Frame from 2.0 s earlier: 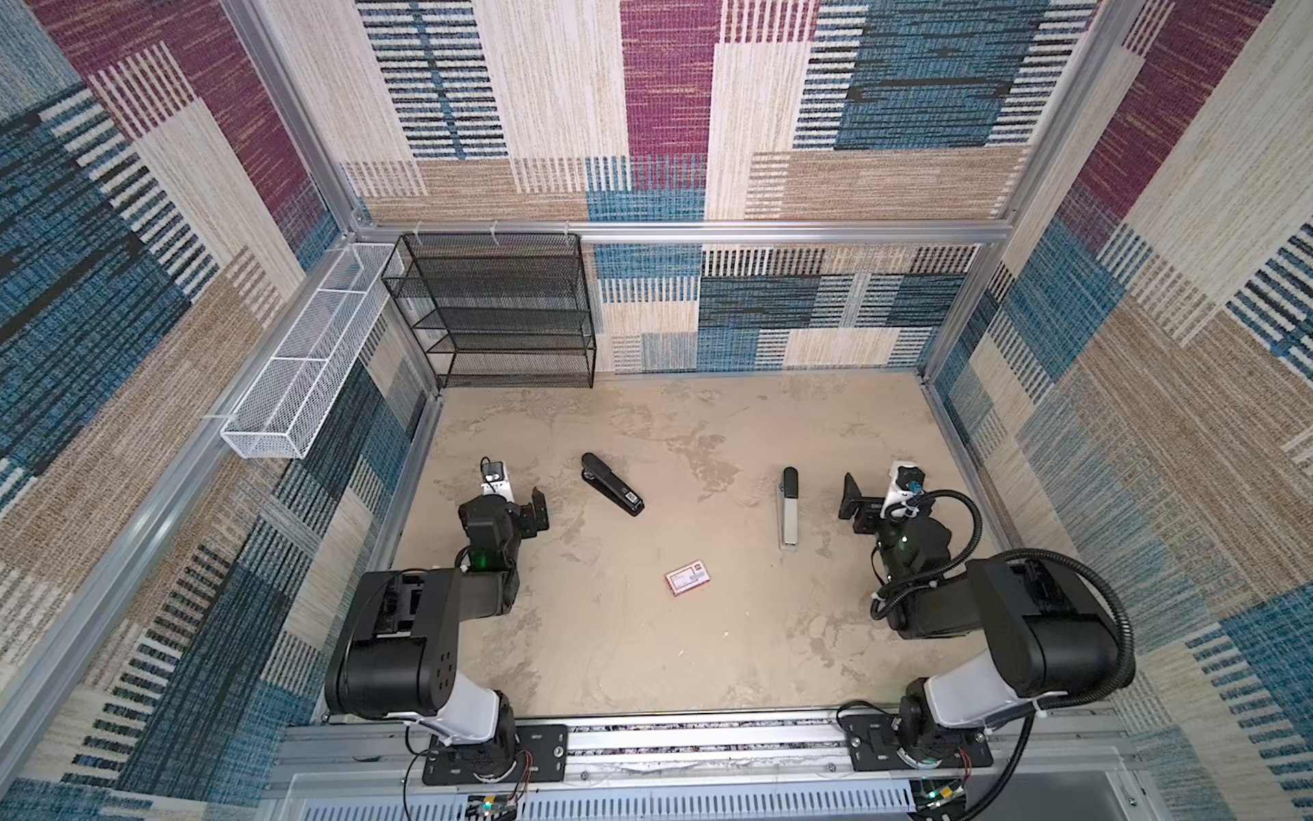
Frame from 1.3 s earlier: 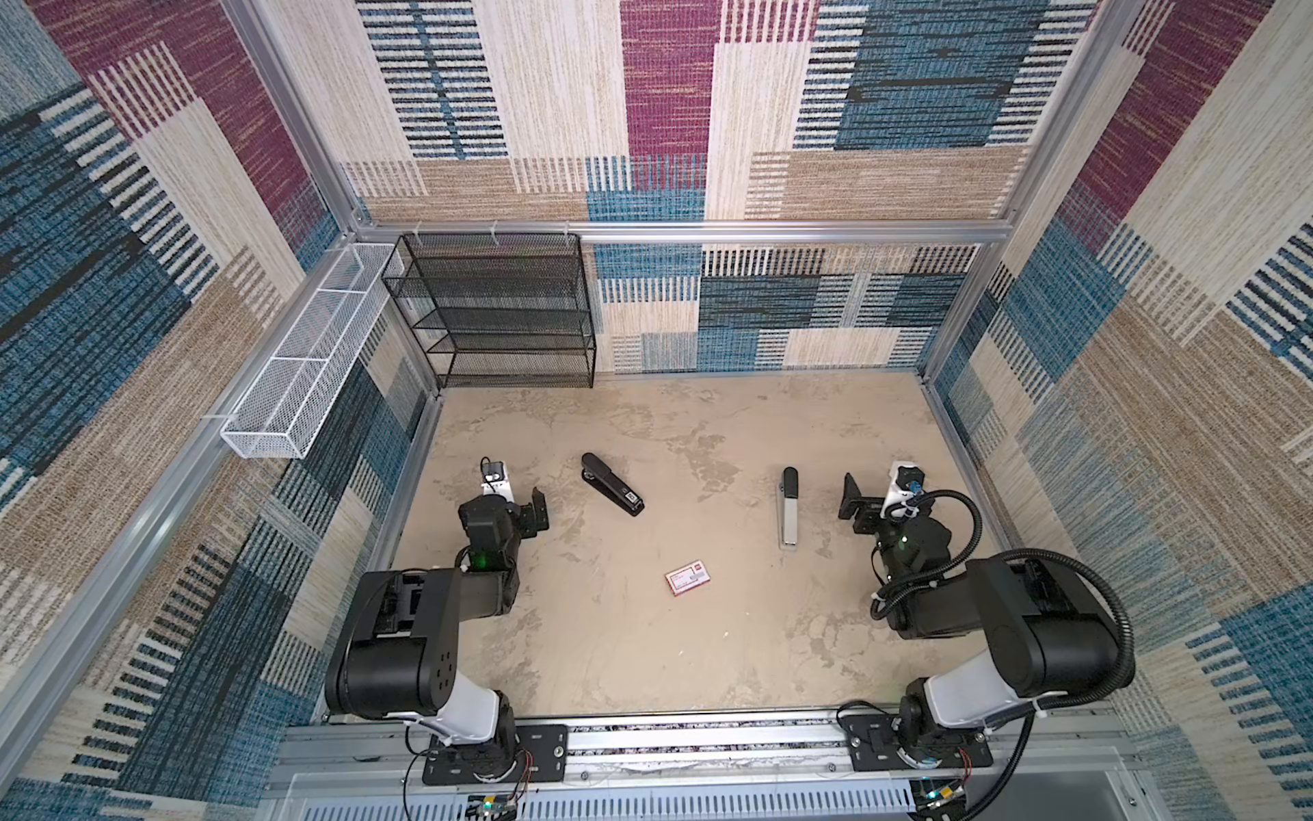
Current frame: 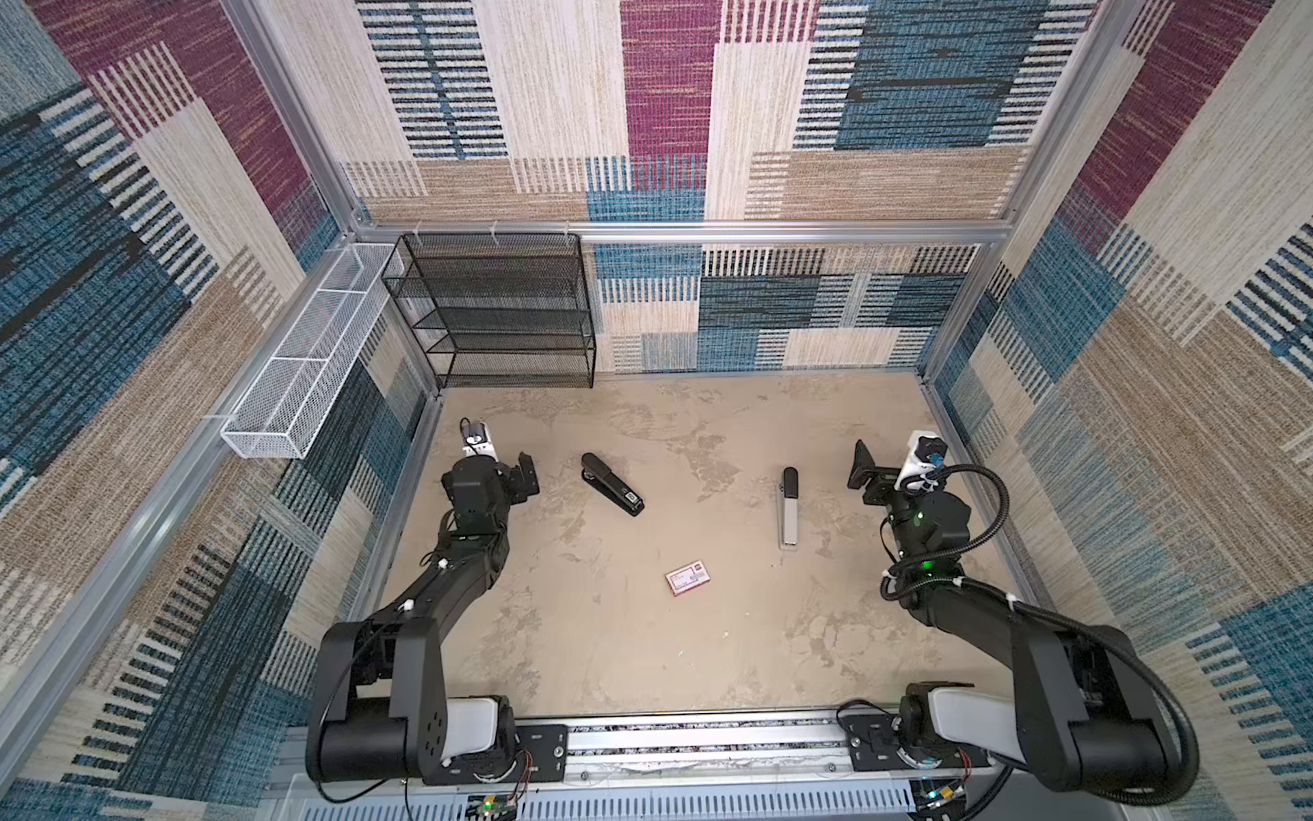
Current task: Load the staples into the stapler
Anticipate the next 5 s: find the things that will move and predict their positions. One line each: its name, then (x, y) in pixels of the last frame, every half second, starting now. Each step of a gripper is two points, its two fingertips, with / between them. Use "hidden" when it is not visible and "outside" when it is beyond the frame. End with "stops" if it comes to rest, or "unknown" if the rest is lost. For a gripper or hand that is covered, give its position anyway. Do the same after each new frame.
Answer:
black stapler: (611, 484) (611, 484) (611, 484) (629, 488) (640, 493) (644, 495) (641, 496) (643, 500) (650, 502) (653, 499) (650, 491)
robot's left gripper: (468, 467)/(521, 457) (542, 479)/(570, 463) (599, 499)/(634, 483) (618, 493)/(636, 487) (627, 495)/(650, 497) (638, 465)/(662, 467) (640, 471)/(653, 472) (639, 470)/(652, 471) (646, 471)/(659, 472) (653, 469)/(667, 470) (633, 467)/(647, 469)
robot's right gripper: (862, 442)/(916, 447) (857, 436)/(894, 452) (824, 471)/(859, 485) (807, 482)/(841, 494) (771, 461)/(799, 468) (732, 463)/(749, 467) (710, 466)/(721, 470) (685, 468)/(693, 475) (665, 470)/(670, 475) (663, 470)/(665, 472) (666, 455)/(666, 457)

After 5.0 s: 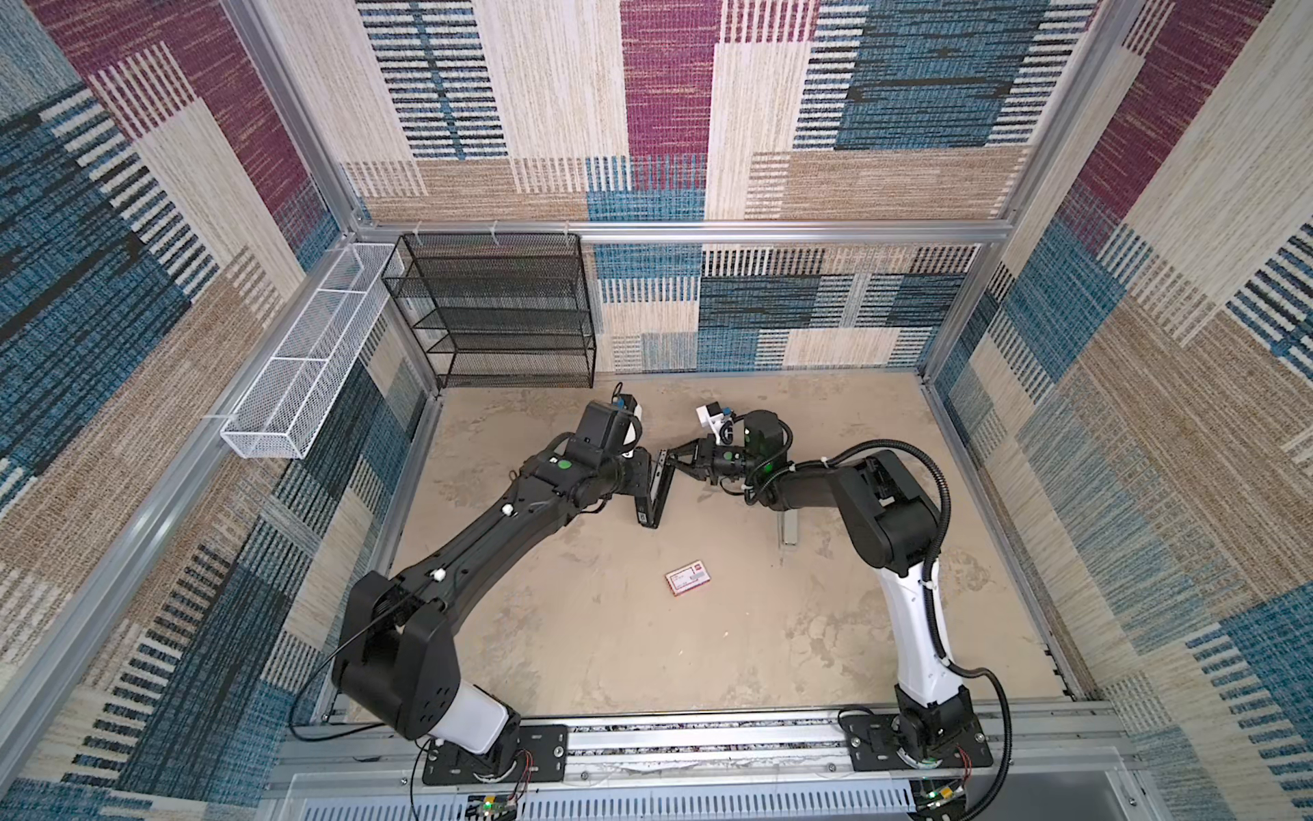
black stapler: (650, 491) (648, 488) (644, 505) (633, 509) (622, 512) (615, 515) (625, 511) (636, 503) (636, 503) (634, 508) (624, 531)
robot's left gripper: (633, 467)/(647, 469) (614, 500)/(629, 501) (610, 537)/(624, 537) (613, 551)/(626, 551) (596, 568)/(610, 568) (588, 570)/(619, 569) (631, 555)/(655, 553) (666, 514)/(694, 513) (618, 458)/(653, 461) (610, 470)/(642, 473) (598, 513)/(631, 514)
robot's right gripper: (666, 455)/(666, 457) (675, 446)/(676, 447) (678, 446)/(678, 448) (677, 448)/(678, 451) (688, 429)/(694, 437) (691, 413)/(699, 421) (709, 433)/(719, 440) (742, 455)/(759, 461) (754, 484)/(780, 487) (757, 491)/(783, 494) (754, 497)/(779, 501)

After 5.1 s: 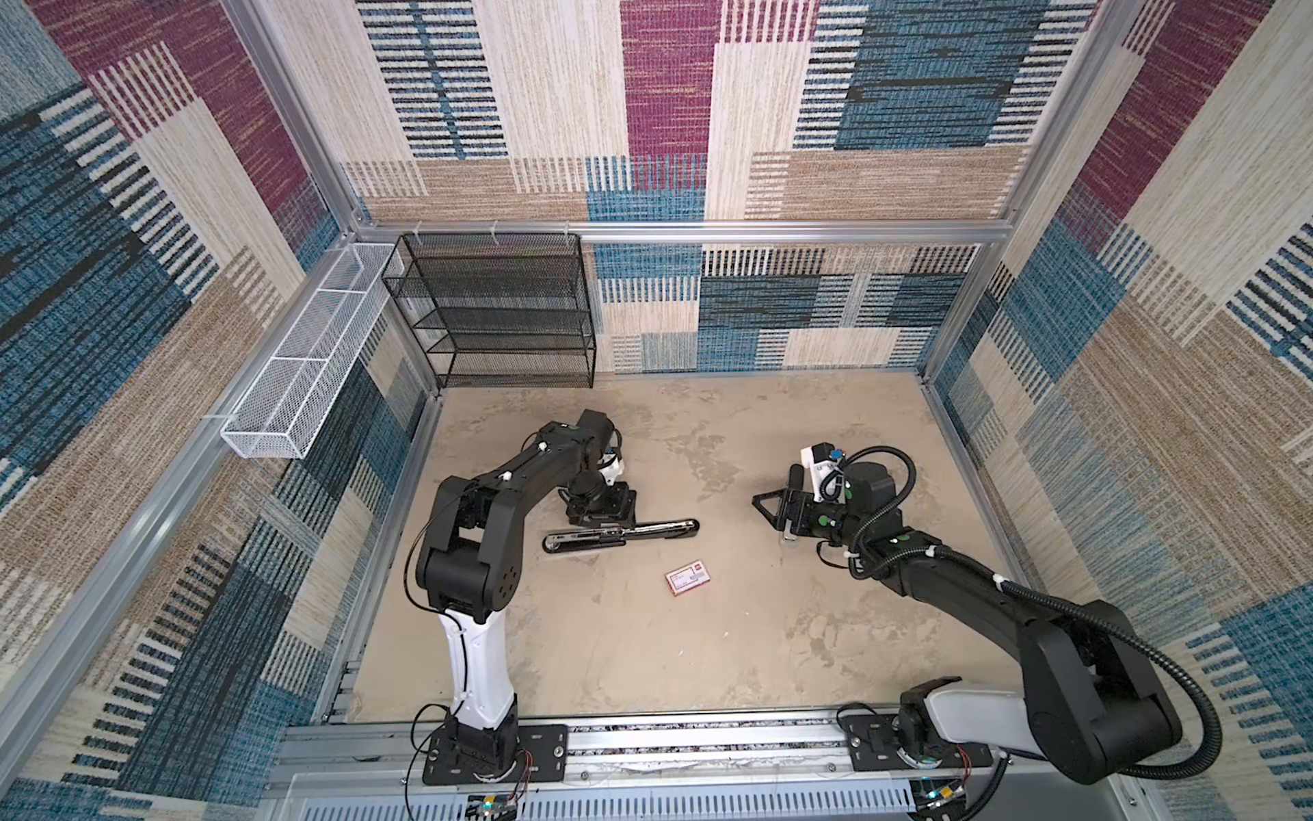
black stapler: (622, 536) (626, 554) (624, 536) (613, 513) stops
grey and black stapler: (792, 501) (792, 501) (792, 501) (792, 501) (792, 501) (791, 501) (783, 502) (753, 506) (735, 511) stops
robot's left gripper: (601, 527)/(634, 527) (619, 546)/(650, 555) (627, 532)/(639, 536) (607, 494)/(620, 497) (600, 494)/(627, 497) (607, 530)/(636, 531) (634, 539)/(660, 536) (659, 521)/(683, 515) (687, 503)/(704, 495) (700, 492)/(706, 488) (709, 482)/(711, 480)
robot's right gripper: (754, 500)/(779, 504) (754, 502)/(779, 506) (756, 503)/(781, 507) (761, 499)/(786, 503) (776, 480)/(808, 488) (785, 465)/(816, 474) (781, 478)/(792, 479) (737, 481)/(749, 479) (719, 481)/(729, 476) stops

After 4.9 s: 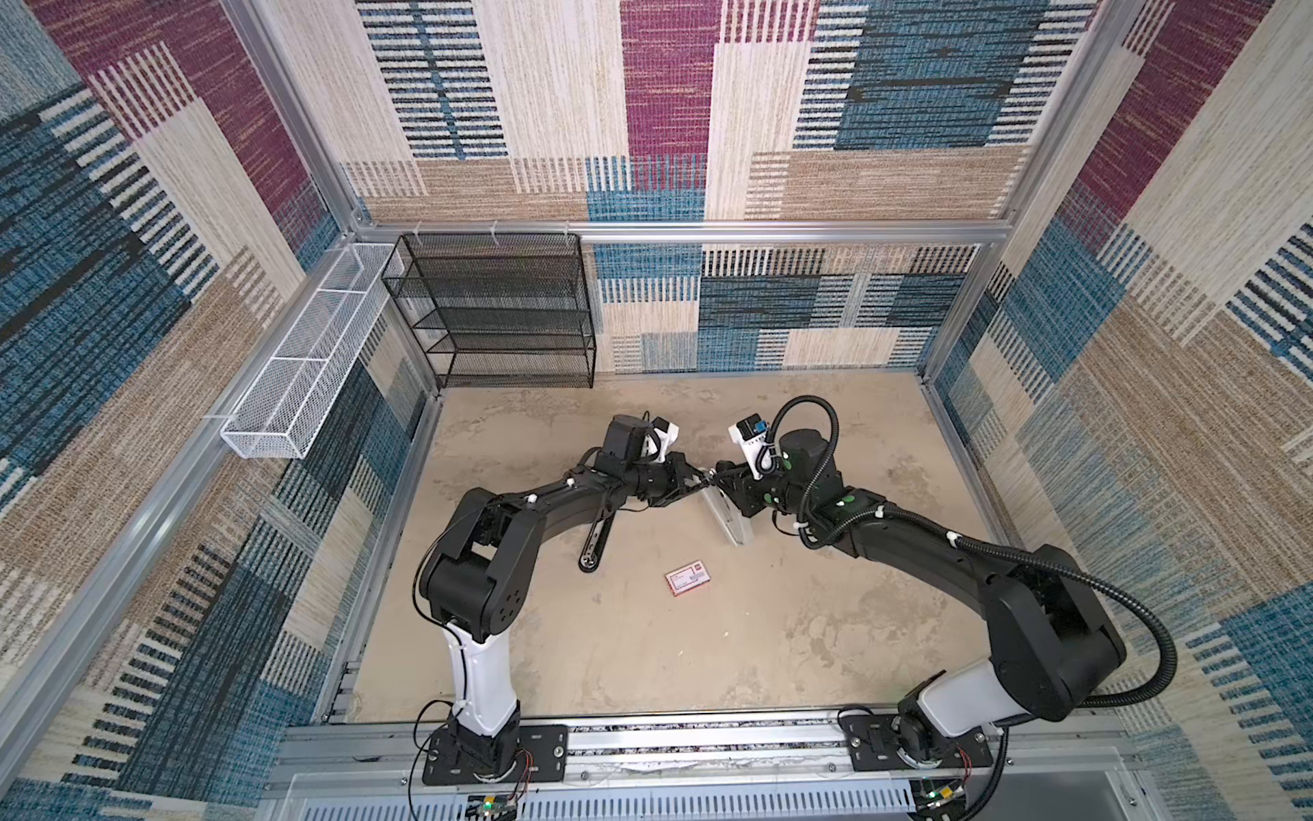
grey and black stapler: (726, 509) (721, 502) (716, 495) (714, 499) (732, 515) (751, 530) (745, 531) (753, 532) (775, 513) stops
robot's left gripper: (708, 482)/(709, 482) (689, 470)/(691, 467) (666, 451)/(667, 448) (658, 441)/(659, 439) (693, 462)/(695, 459) (711, 470)/(713, 468) (712, 472)/(714, 469) (700, 471)/(705, 460) (687, 482)/(694, 471) (677, 500)/(686, 489) (673, 509)/(682, 499)
robot's right gripper: (713, 478)/(723, 472) (737, 479)/(748, 473) (757, 527)/(767, 522) (757, 544)/(775, 538) (742, 503)/(768, 497) (724, 490)/(747, 486) (721, 486)/(723, 485) (736, 484)/(742, 483) (772, 470)/(778, 471) (781, 481)/(805, 487) (775, 546)/(793, 548)

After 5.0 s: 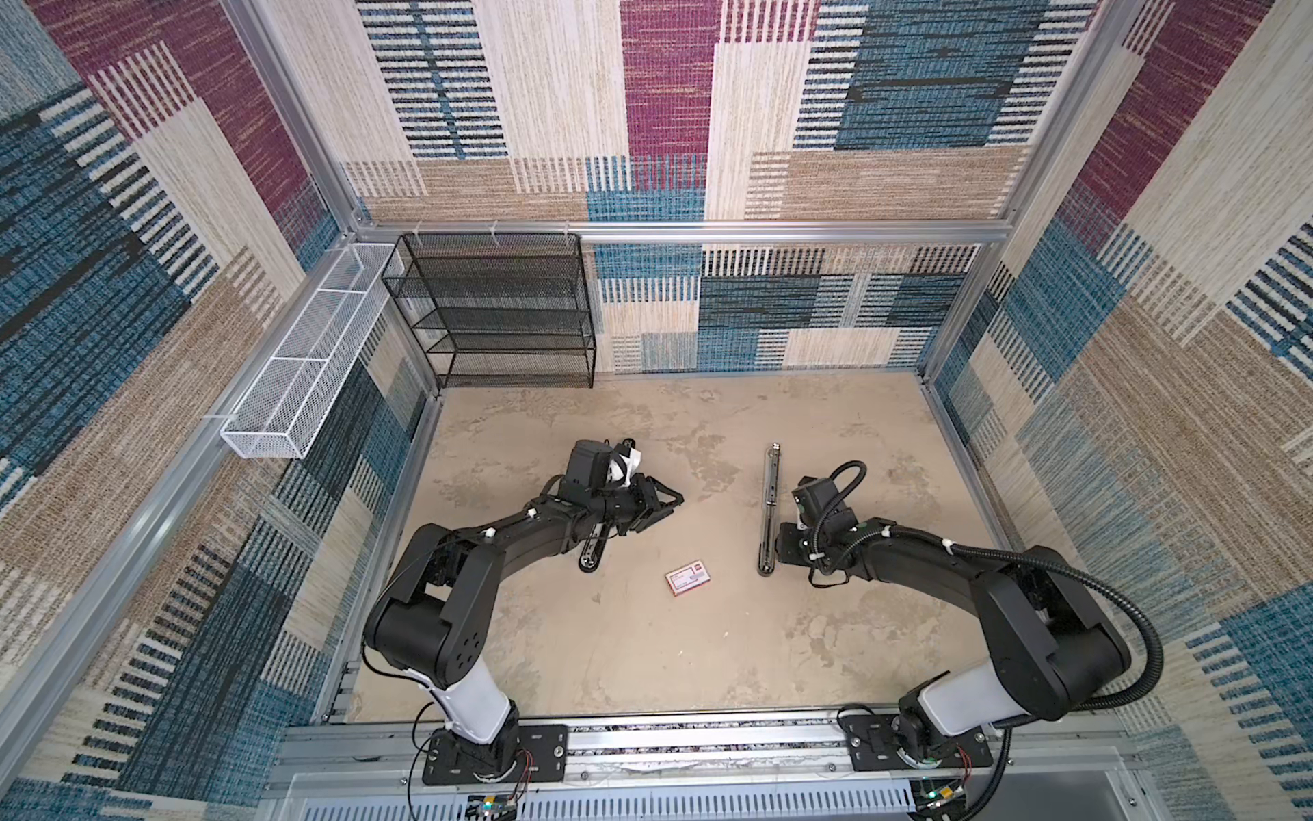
grey and black stapler: (771, 509) (730, 495) (724, 472) (726, 474) (726, 474) (728, 474) (713, 482) (693, 491) (685, 495) (677, 495) (671, 495)
robot's left gripper: (673, 509)/(682, 499) (657, 510)/(668, 501) (642, 514)/(655, 506) (642, 514)/(655, 506) (640, 516)/(653, 508) (639, 517)/(651, 509) (638, 522)/(651, 514) (639, 523)/(651, 515) (638, 522)/(651, 513) (638, 525)/(651, 517) (650, 564)/(665, 558)
robot's right gripper: (775, 546)/(793, 548) (713, 503)/(730, 506) (689, 463)/(717, 463) (704, 463)/(736, 445) (715, 474)/(738, 456) (721, 478)/(732, 470) (693, 473)/(703, 472) (681, 480)/(698, 482) (682, 499)/(702, 502) (664, 515)/(679, 517) (685, 520)/(707, 519)

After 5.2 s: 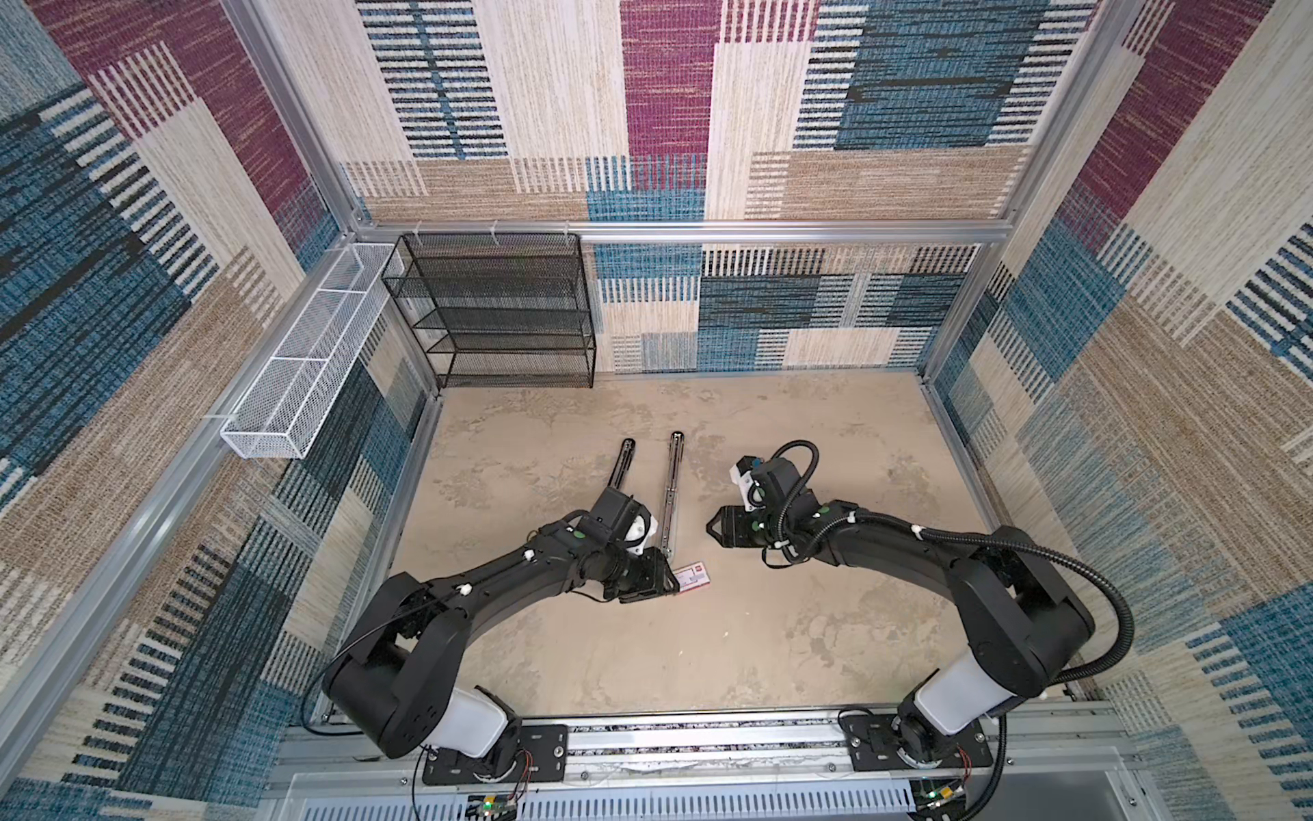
red and white staple box: (687, 579) (687, 579) (688, 579) (695, 576) (711, 576) (718, 578) stops
robot's left gripper: (659, 592)/(677, 588) (680, 586)/(698, 584) (667, 589)/(691, 590) (676, 584)/(698, 586) (692, 579)/(705, 580) (704, 577)/(704, 577) stops
robot's right gripper: (707, 528)/(730, 528) (732, 541)/(756, 542) (735, 547)/(758, 548) (735, 546)/(757, 547) (739, 552)/(762, 553) (741, 555)/(763, 556) (749, 573)/(771, 574) (749, 578)/(771, 579) (747, 584)/(764, 585) stops

